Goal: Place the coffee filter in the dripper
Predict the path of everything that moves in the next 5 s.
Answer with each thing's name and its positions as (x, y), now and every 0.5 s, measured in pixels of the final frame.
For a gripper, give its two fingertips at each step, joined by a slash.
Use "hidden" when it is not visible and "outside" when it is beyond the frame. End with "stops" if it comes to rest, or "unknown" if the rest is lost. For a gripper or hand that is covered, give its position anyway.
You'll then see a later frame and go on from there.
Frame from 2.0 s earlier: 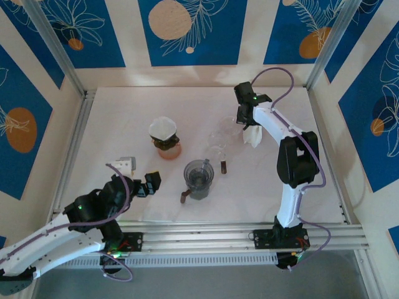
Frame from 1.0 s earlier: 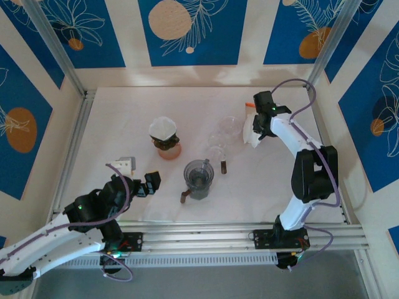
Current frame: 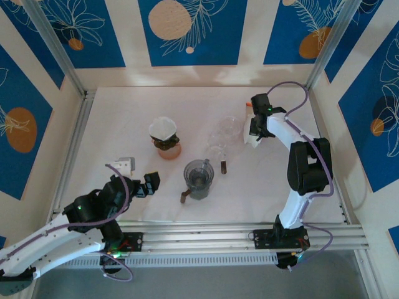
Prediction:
white paper coffee filter: (254, 134) (258, 134) (263, 127) (230, 145) (205, 163) (203, 167) (201, 168) (200, 170) stops
white paper coffee filter: (251, 135) (248, 140) (251, 146) stops
robot's left gripper: (133, 172)/(156, 172) (133, 172)/(156, 172) (134, 172)/(156, 172) (133, 169)/(156, 170) (137, 165)/(160, 169) (160, 161)/(180, 167) (177, 163)/(192, 167) (181, 167)/(193, 170) (180, 168)/(192, 171) (178, 170)/(190, 172) (176, 170)/(188, 172)
robot's right gripper: (262, 132)/(263, 132) (267, 131)/(267, 131) (268, 131)/(269, 131) (234, 143)/(234, 143) (213, 164)/(213, 164) (209, 166)/(209, 166) (208, 165)/(208, 165) (206, 165)/(212, 165) (209, 164)/(209, 164) stops

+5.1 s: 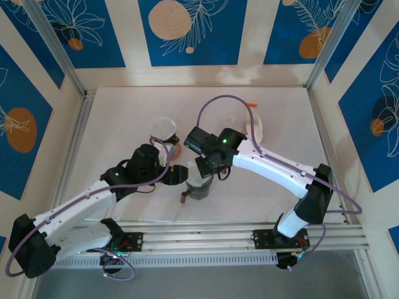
robot's left gripper: (176, 170)/(188, 172) (176, 170)/(188, 172) (176, 170)/(188, 172) (176, 170)/(188, 172) (176, 170)/(188, 172) (177, 171)/(188, 173) (177, 171)/(187, 173) (176, 171)/(188, 173) (172, 167)/(188, 169) (140, 166)/(160, 167) (126, 164)/(147, 163)
robot's right gripper: (210, 168)/(210, 168) (206, 165)/(218, 159) (198, 173)/(214, 167) (200, 175)/(215, 170) (201, 178)/(215, 172) (201, 178)/(215, 172) (204, 167)/(220, 162) (224, 169)/(239, 166) (228, 172)/(243, 170) (222, 184)/(233, 185) (219, 189)/(227, 191)

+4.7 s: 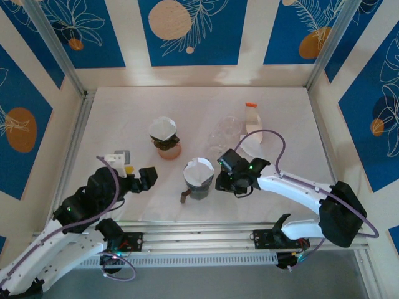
white paper coffee filter: (199, 172) (199, 172) (196, 171) (175, 167) (155, 164) (145, 164) stops
grey glass carafe with dripper: (198, 179) (198, 179) (196, 179) (177, 177) (157, 174) (147, 175) stops
clear carafe with wooden handle: (217, 149) (217, 149) (217, 149) (217, 148) (217, 148) (218, 146) (218, 146) (218, 146) (216, 148) (212, 158) (212, 177)
robot's left gripper: (134, 167)/(155, 167) (124, 164)/(146, 163) (120, 166)/(143, 164) (118, 166)/(140, 164) (112, 166)/(135, 163) (111, 165)/(134, 163) (118, 160)/(141, 159) (125, 159)/(147, 158) (126, 159)/(148, 159) (129, 158)/(152, 158) (130, 159)/(153, 158)
robot's right gripper: (220, 186)/(229, 188) (218, 192)/(224, 193) (211, 190)/(216, 191) (193, 181)/(199, 183) (174, 174)/(179, 175) (163, 173)/(168, 174) (180, 173)/(190, 173) (214, 152)/(229, 153) (215, 156)/(226, 154) (213, 167)/(217, 165) (213, 185)/(220, 183)

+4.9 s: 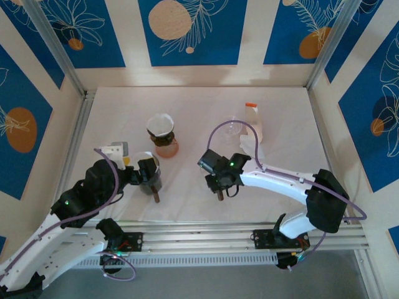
clear glass dripper: (231, 127) (231, 127) (230, 128) (226, 130) (223, 130) (221, 131) (218, 132) (217, 136) (216, 141) (214, 151) (211, 161)
robot's right gripper: (215, 184)/(219, 182) (216, 162)/(231, 160) (235, 128)/(246, 130) (233, 125)/(241, 128) (230, 125)/(238, 127) (228, 122)/(238, 124) (230, 128)/(232, 128) (231, 125)/(231, 125) (229, 149)/(229, 149) (225, 167)/(226, 167) (223, 163)/(223, 163)

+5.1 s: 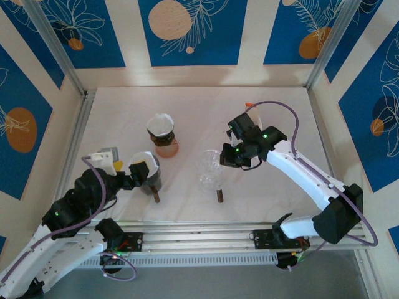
white paper coffee filter: hidden hidden hidden (252, 147) (252, 146) (248, 142) (232, 146) (216, 155) (210, 163) (207, 159) (207, 158)
robot's left gripper: (123, 162)/(145, 161) (123, 162)/(145, 161) (123, 163)/(145, 162) (123, 163)/(145, 162) (123, 164)/(146, 163) (124, 164)/(146, 163) (124, 164)/(146, 163) (124, 164)/(146, 163) (124, 164)/(146, 163) (126, 163)/(148, 163) (149, 152)/(169, 156)
robot's right gripper: (222, 163)/(223, 163) (224, 157)/(237, 159) (246, 151)/(258, 153) (252, 154)/(262, 153) (258, 147)/(258, 147) (255, 144)/(255, 144) (246, 141)/(246, 141) (220, 164)/(221, 164) (217, 172)/(218, 172) (215, 160)/(225, 168) (220, 152)/(232, 155)

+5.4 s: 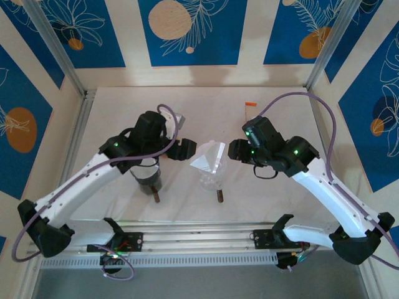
robot's left gripper: (178, 140)/(194, 146) (186, 151)/(202, 159) (182, 148)/(200, 157) (184, 148)/(202, 158) (188, 159)/(205, 167) (182, 150)/(201, 156) (188, 154)/(205, 158) (190, 158)/(204, 160) (189, 159)/(204, 162) (187, 161)/(203, 164) (185, 160)/(201, 163)
robot's right gripper: (233, 150)/(245, 152) (237, 152)/(250, 155) (235, 152)/(248, 154) (234, 152)/(246, 154) (213, 151)/(225, 154) (218, 152)/(218, 152) (220, 155)/(220, 155) (220, 155)/(221, 155) (220, 154)/(223, 154) (221, 158)/(221, 158) (220, 159)/(225, 157)

